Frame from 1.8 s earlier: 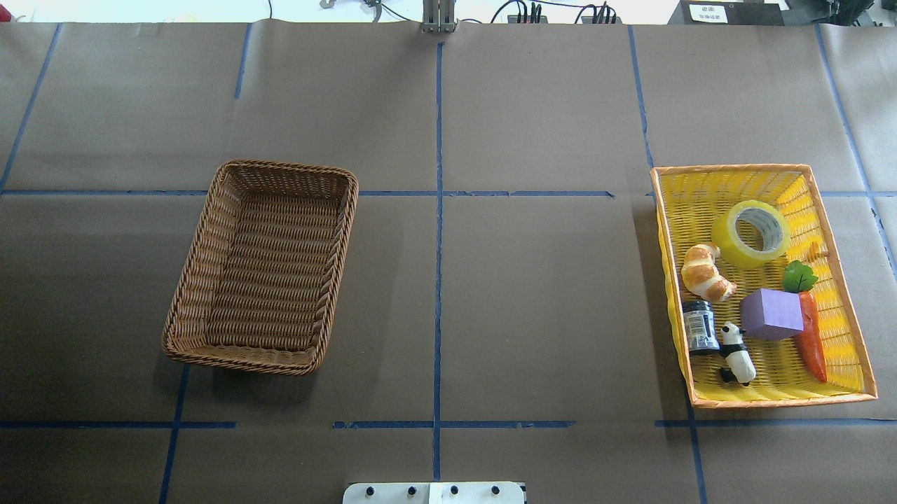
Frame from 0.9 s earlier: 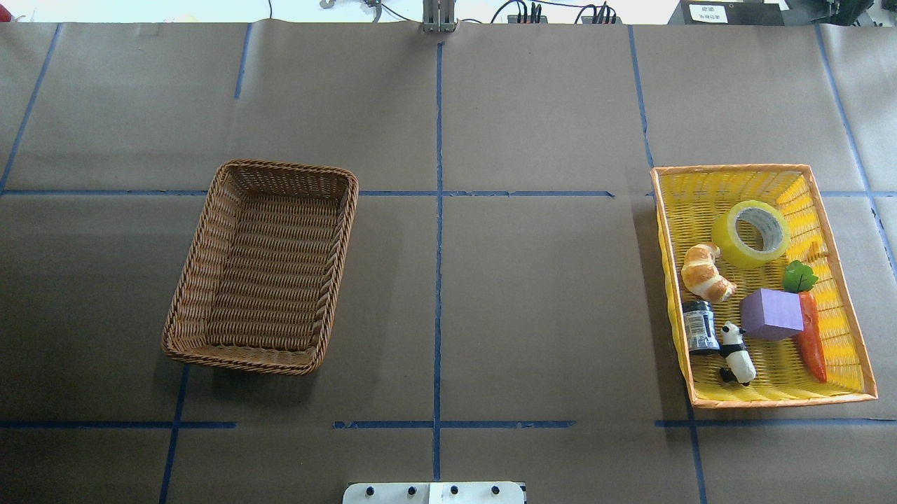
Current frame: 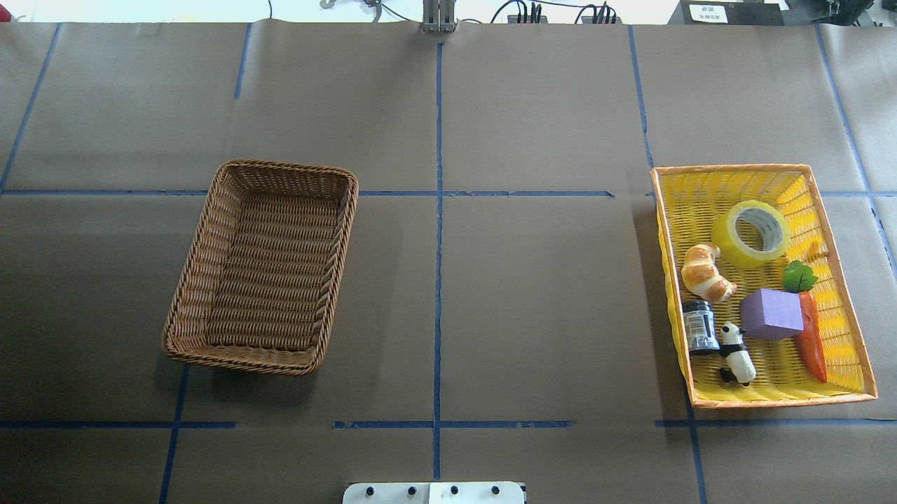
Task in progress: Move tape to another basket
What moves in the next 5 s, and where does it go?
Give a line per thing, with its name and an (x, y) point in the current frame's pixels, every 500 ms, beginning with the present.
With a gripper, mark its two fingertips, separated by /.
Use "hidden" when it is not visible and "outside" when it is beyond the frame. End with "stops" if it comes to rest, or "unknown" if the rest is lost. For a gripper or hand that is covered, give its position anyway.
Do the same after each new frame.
yellow tape roll: (753, 234) (753, 234) (753, 234) (753, 234) (753, 234) (753, 234) (753, 234) (752, 232) (761, 216) (735, 179) (675, 160)
robot's right gripper: outside outside (857, 190)/outside (768, 211)/(815, 206) (739, 223)/(784, 216) (741, 231)/(786, 224) (745, 234)/(786, 228) (758, 233)/(767, 232) (771, 217)/(780, 216) (752, 185)/(761, 186) (678, 170)/(686, 174)

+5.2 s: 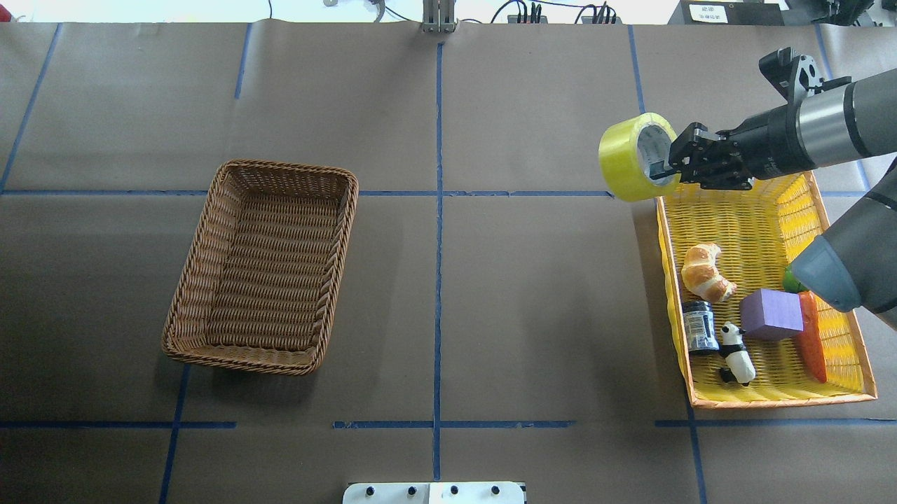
yellow tape roll: (639, 157) (590, 172) (548, 194) (509, 231) (470, 272) (438, 323) (429, 345) (425, 356) (420, 371) (414, 374) (408, 377)
robot's left gripper: outside outside (37, 187)/(67, 154) (148, 197)/(162, 148) (215, 219)/(208, 159) (296, 259)/(281, 192) (353, 305)/(343, 236) (387, 338)/(382, 269) (403, 350)/(398, 281) (423, 370)/(418, 300) (427, 371)/(423, 307)
robot's right gripper: (646, 173)/(654, 178) (590, 187)/(595, 195) (548, 213)/(552, 221) (522, 241)/(525, 250) (473, 287)/(476, 295) (442, 339)/(446, 347) (435, 359)/(439, 366) (432, 369)/(436, 376) (427, 384)/(431, 391) (425, 389)/(429, 395) (421, 389)/(426, 396)

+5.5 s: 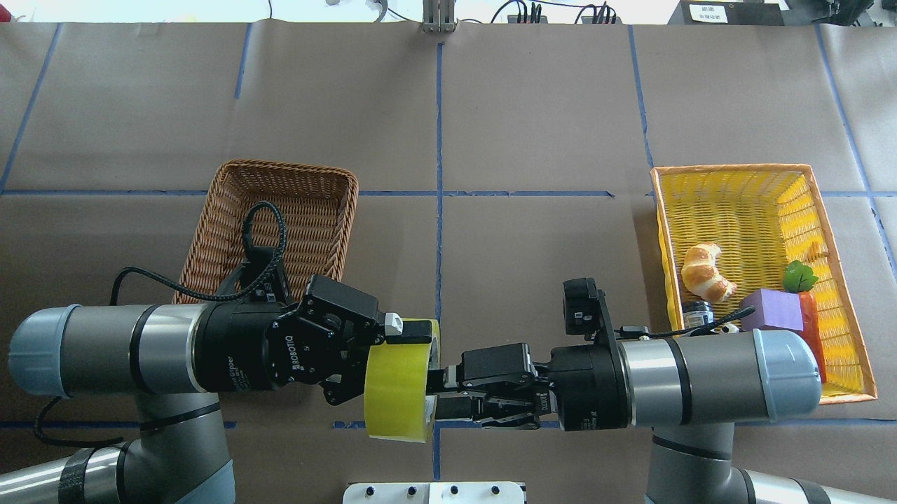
yellow tape roll: (402, 379) (385, 357) (347, 305) (312, 259) (294, 244) (278, 255) (261, 267) (249, 274) (257, 265) (271, 270) (272, 270)
robot's left gripper: (434, 347)/(433, 333) (429, 342)/(428, 327) (367, 261)/(364, 246) (346, 230)/(348, 218) (326, 221)/(334, 213) (288, 236)/(299, 231) (277, 275)/(289, 274) (281, 273)/(292, 274) (285, 265)/(296, 267) (271, 260)/(310, 265) (227, 225)/(283, 231)
robot's right gripper: (419, 382)/(432, 403) (426, 373)/(445, 406) (442, 338)/(459, 372) (516, 217)/(540, 253) (590, 160)/(632, 177) (694, 147)/(745, 140) (815, 163)/(864, 143) (893, 195)/outside outside outside outside

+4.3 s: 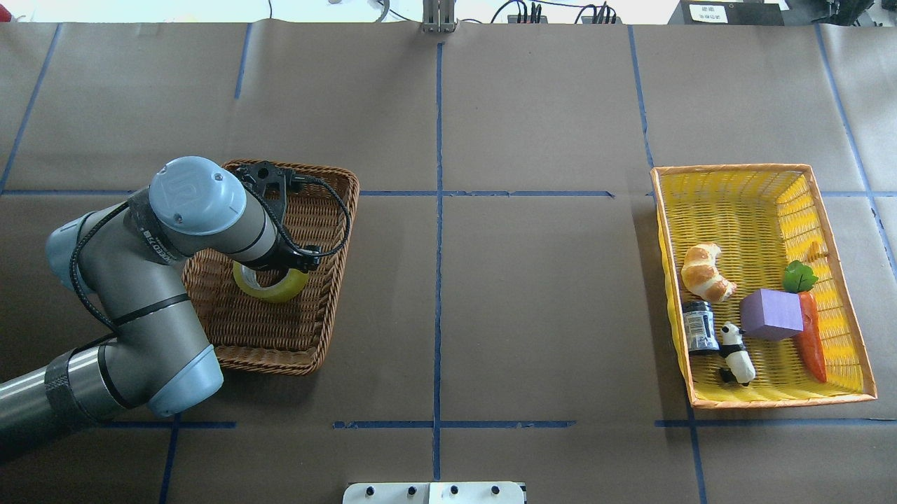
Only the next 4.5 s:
robot's left gripper: (285, 264)/(302, 266) (257, 249)/(309, 254) (178, 195)/(234, 202) (40, 160)/(96, 171) outside outside outside outside stops

